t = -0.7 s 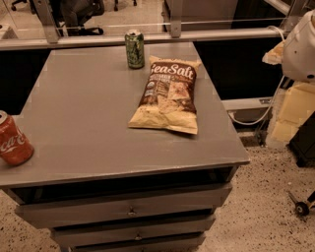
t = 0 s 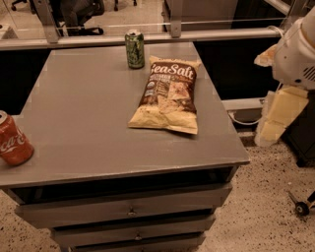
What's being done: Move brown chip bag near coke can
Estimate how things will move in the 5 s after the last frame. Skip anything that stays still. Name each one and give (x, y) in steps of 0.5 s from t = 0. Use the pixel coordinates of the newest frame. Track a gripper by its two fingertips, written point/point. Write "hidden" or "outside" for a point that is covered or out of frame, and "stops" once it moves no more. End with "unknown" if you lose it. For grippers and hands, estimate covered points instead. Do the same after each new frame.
brown chip bag: (168, 95) (168, 95) (168, 95) (168, 95) (168, 95) (167, 94) (174, 84) (180, 75) (170, 76) (144, 80) (90, 94)
robot gripper: (262, 143)/(256, 61) (228, 136)/(229, 65) (193, 129)/(203, 68) (178, 126)/(192, 75) (167, 123)/(185, 80) (167, 117)/(175, 99) (172, 105)/(178, 93) (175, 94)/(180, 83) (166, 93)/(171, 82) (144, 95)/(149, 83) (100, 105)/(105, 91)

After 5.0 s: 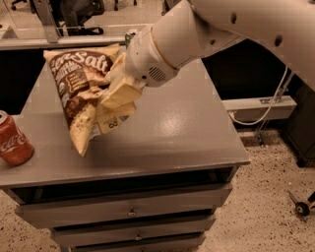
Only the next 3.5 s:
brown chip bag: (90, 94) (73, 102) (57, 111) (50, 117) (49, 119) (51, 122) (52, 125) (52, 125)
robot gripper: (100, 105)/(105, 91) (84, 113)/(88, 99) (67, 122)/(71, 107) (61, 127)/(64, 112) (58, 129)/(62, 114) (58, 133)/(61, 108) (68, 146)/(68, 81) (105, 123)/(108, 50)

